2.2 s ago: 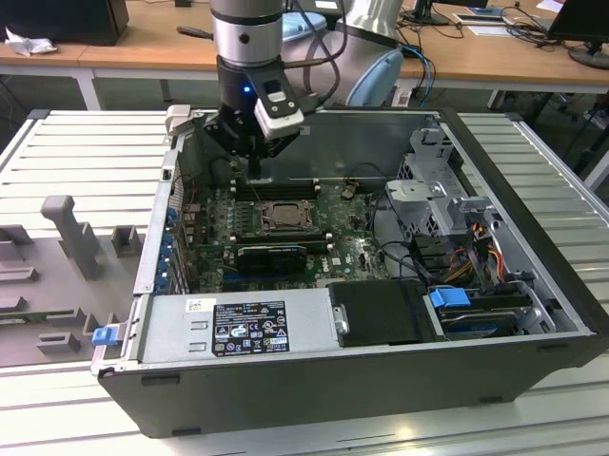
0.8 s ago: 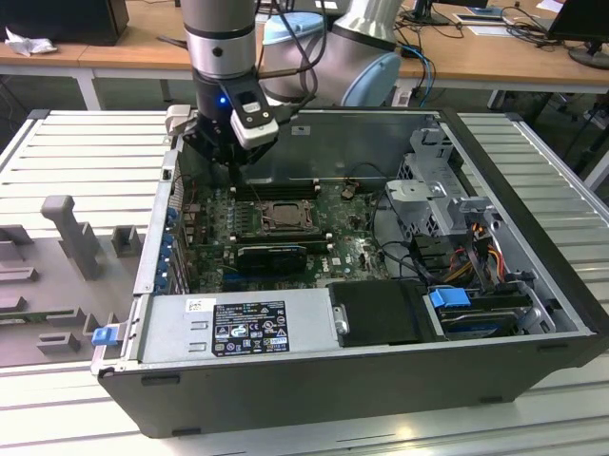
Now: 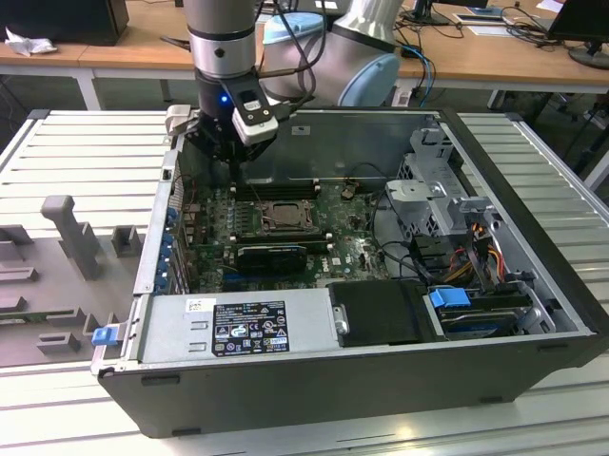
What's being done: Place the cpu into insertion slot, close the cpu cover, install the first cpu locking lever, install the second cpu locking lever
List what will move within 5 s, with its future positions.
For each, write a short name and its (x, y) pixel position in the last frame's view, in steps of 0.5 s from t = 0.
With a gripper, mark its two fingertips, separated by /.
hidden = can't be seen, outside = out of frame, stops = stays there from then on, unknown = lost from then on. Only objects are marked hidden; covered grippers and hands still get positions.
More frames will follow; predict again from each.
first metal CPU locking lever: (256, 193) (258, 191) (260, 191) (261, 191) (262, 191) (264, 191) (278, 193) stops
gripper: (236, 180)/(236, 180) (248, 178)/(248, 178) (253, 178)/(253, 178) (255, 179)/(255, 179) (257, 179)/(256, 179) (257, 179)/(257, 179) (262, 180)/(262, 180) (265, 181)/(265, 181) (274, 186)/(273, 186) (283, 186)/(283, 186) (286, 187)/(286, 187)

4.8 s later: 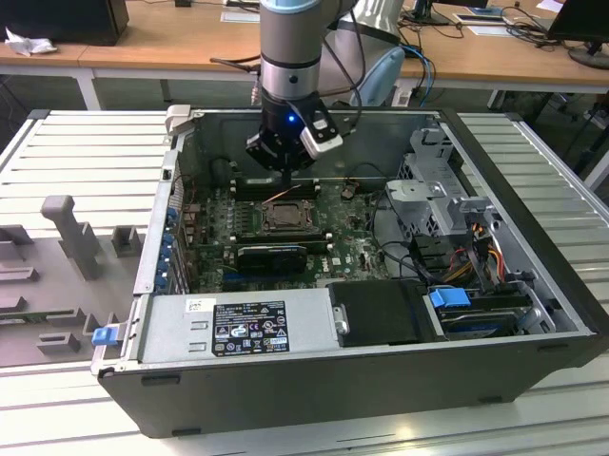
gripper: (285, 187)/(285, 187) (287, 189)/(287, 189) (291, 191)/(290, 191) (292, 193)/(292, 193) (292, 196)/(292, 196) (292, 197)/(292, 198) (292, 198)/(292, 198) (292, 198)/(292, 198) (293, 200)/(292, 200) (292, 200)/(292, 200) (293, 194)/(292, 194)

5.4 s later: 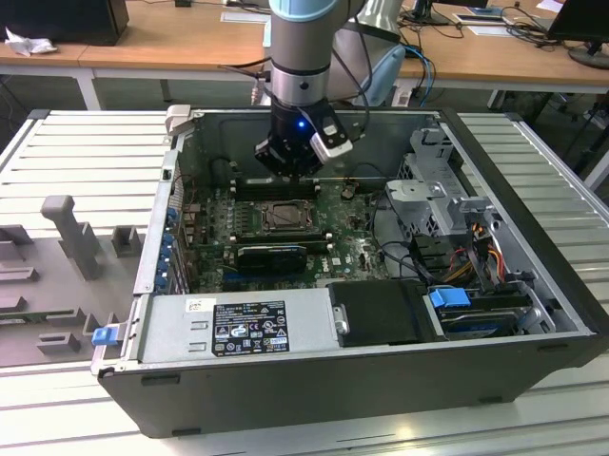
gripper: (293, 192)/(293, 192) (294, 194)/(293, 194) (294, 195)/(293, 195) (294, 197)/(294, 197) (295, 198)/(294, 198) (296, 188)/(295, 188) (298, 200)/(297, 200) (299, 211)/(299, 211) (299, 215)/(299, 215) (295, 220)/(294, 220) (285, 220)/(284, 220)

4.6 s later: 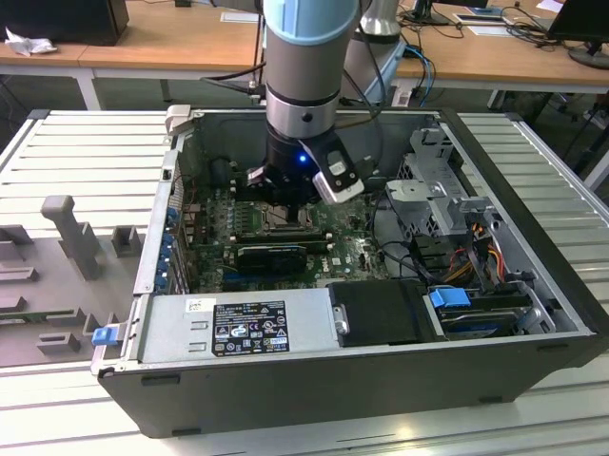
gripper: (292, 220)/(291, 220) (282, 221)/(282, 221) (278, 227)/(278, 227) (274, 231)/(273, 231) (269, 231)/(269, 231) (267, 231)/(266, 231) (266, 234)/(266, 234) (264, 233)/(263, 233) (262, 233)/(261, 233) stops

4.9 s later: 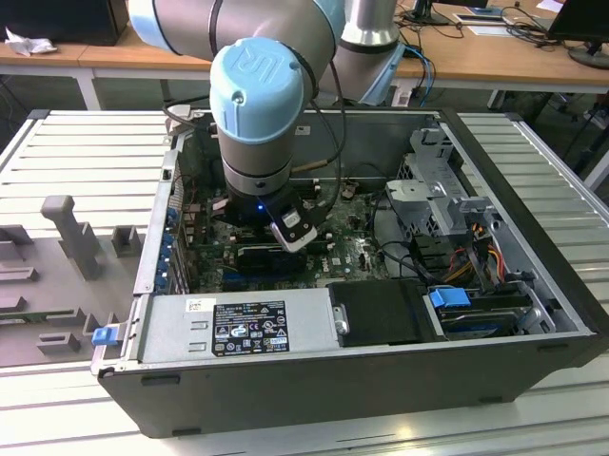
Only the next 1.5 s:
gripper: (259, 231)/(258, 231) (258, 226)/(258, 227) (258, 221)/(258, 221) (258, 217)/(258, 217)

